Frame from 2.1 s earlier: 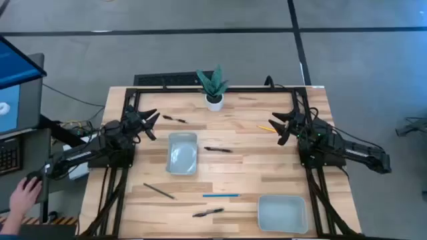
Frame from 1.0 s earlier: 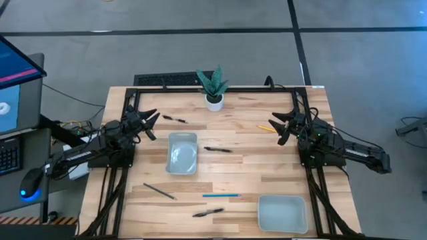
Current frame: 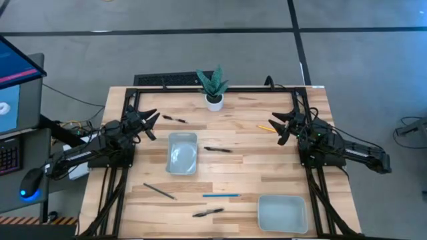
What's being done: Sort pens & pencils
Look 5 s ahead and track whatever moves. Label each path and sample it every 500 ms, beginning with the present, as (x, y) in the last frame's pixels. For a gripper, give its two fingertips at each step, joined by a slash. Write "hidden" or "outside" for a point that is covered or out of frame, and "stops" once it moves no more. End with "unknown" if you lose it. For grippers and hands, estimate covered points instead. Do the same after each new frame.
robot's right gripper: (268, 120)/(272, 113) (268, 120)/(272, 113) (268, 120)/(272, 113) (268, 120)/(272, 113) (269, 118)/(273, 112) (270, 119)/(273, 112) (279, 111)/(283, 101) (274, 147)/(273, 137) (281, 183)/(282, 173) (282, 193)/(283, 182) (279, 202)/(281, 191)

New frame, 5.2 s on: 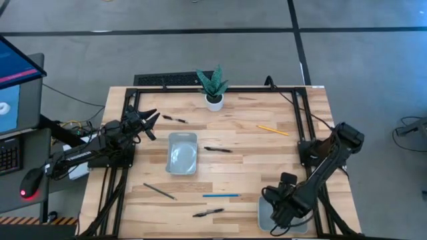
light blue plastic tray: (283, 213) (283, 213) (283, 213) (283, 213) (280, 215) (275, 217) (264, 205) (250, 184) (243, 172) (228, 162) (221, 154)
robot's right gripper: (278, 201)/(280, 191) (273, 198)/(276, 188) (270, 203)/(272, 192) (268, 201)/(270, 194) (269, 199)/(269, 197) (266, 198)/(266, 197) (260, 194)/(260, 193) (251, 166)/(251, 165) (246, 157)/(247, 157) (233, 153)/(234, 153) (230, 141)/(231, 141)

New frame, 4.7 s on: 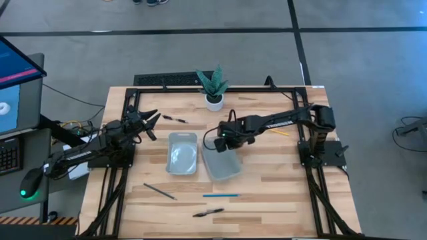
light blue plastic tray: (222, 158) (220, 151) (219, 151) (218, 152) (217, 153) (216, 153) (210, 153) (207, 153) stops
robot's right gripper: (228, 146)/(229, 146) (230, 140)/(231, 140) (228, 142)/(229, 142) (227, 142)/(229, 142) (225, 143)/(229, 143) (222, 152)/(229, 152) (217, 153)/(224, 153) (215, 147)/(222, 146) (225, 124)/(232, 121) (231, 120)/(234, 112) (236, 122)/(237, 116)

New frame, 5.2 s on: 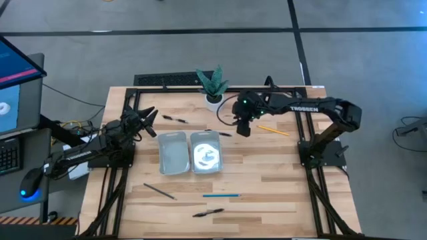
black pen: (218, 133) (218, 133) (218, 133) (218, 133) (218, 133) (218, 133) (220, 133) (221, 126) (220, 117) (212, 119) (205, 135)
robot's right gripper: (232, 124)/(233, 119) (228, 127)/(229, 121) (228, 130)/(229, 121) (228, 136)/(229, 128) (227, 139)/(228, 132) (226, 138)/(226, 135) (227, 137)/(228, 135) (228, 130)/(229, 128) (228, 120)/(229, 118) (220, 126)/(222, 124) (211, 144)/(212, 142)

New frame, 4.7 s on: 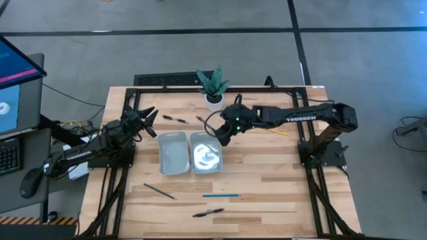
black pen: (207, 125) (203, 141) (204, 147) (203, 152) (202, 157) stops
robot's right gripper: (215, 133)/(216, 132) (210, 150)/(211, 148) (210, 157)/(212, 156) (210, 161)/(212, 160) (210, 161)/(213, 160) (205, 157)/(210, 155) (215, 129)/(219, 124) (232, 104)/(236, 99) (234, 95)/(238, 90) (232, 92)/(236, 87) (232, 88)/(236, 83)

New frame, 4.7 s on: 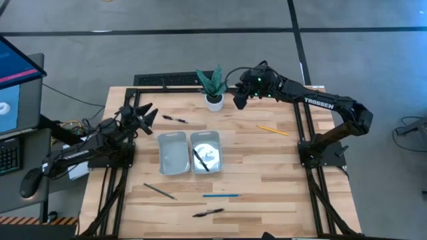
robot's left gripper: (153, 103)/(158, 109) (158, 93)/(164, 101) (164, 92)/(165, 100) (163, 87)/(165, 93) (162, 86)/(163, 94) (163, 89)/(163, 101) (170, 103)/(168, 114) (172, 110)/(169, 120) (172, 114)/(170, 124) stops
robot's right gripper: (231, 90)/(235, 85) (233, 88)/(237, 83) (233, 88)/(237, 83) (234, 90)/(238, 85) (231, 93)/(235, 88) (239, 90)/(244, 85) (243, 87)/(248, 83) (244, 88)/(248, 84) stops

